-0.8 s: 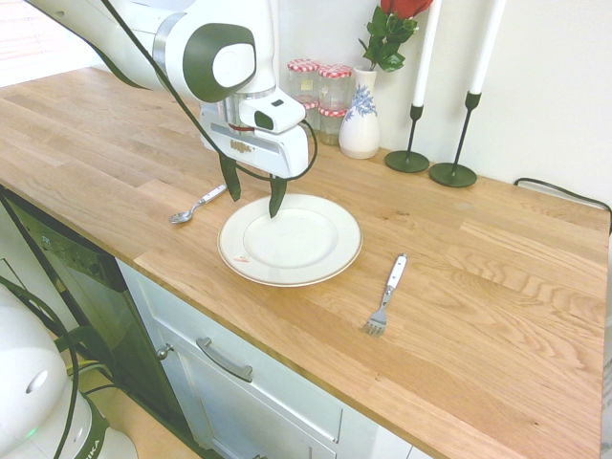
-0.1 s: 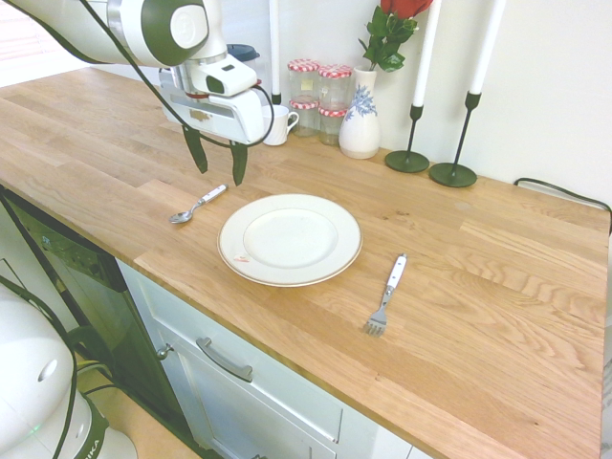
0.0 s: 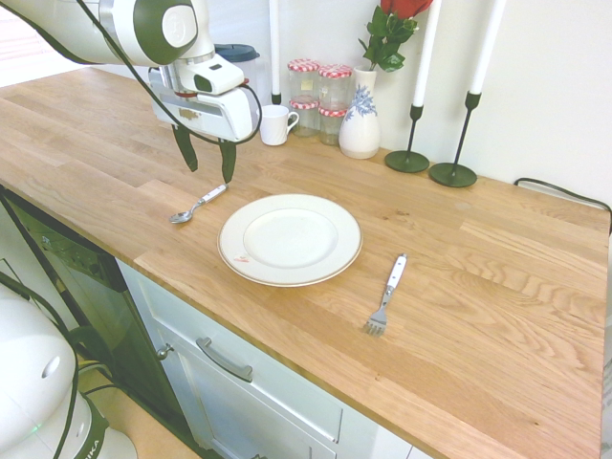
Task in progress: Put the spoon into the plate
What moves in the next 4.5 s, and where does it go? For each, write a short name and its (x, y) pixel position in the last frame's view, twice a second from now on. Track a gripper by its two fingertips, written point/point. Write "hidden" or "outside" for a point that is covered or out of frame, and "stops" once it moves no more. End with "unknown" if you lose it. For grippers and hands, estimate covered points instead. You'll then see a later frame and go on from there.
white-handled spoon: (198, 204) (198, 204) (198, 204) (198, 204) (193, 204) (188, 203) (186, 182) (248, 186) (285, 206) (301, 228)
gripper: (223, 179)/(192, 169) (217, 188)/(189, 180) (220, 196)/(193, 186) (218, 195)/(193, 187) (208, 193)/(197, 189) (203, 193)/(202, 192) (205, 170)/(204, 169) (269, 171)/(267, 170) (312, 197)/(310, 196) (325, 217)/(323, 216)

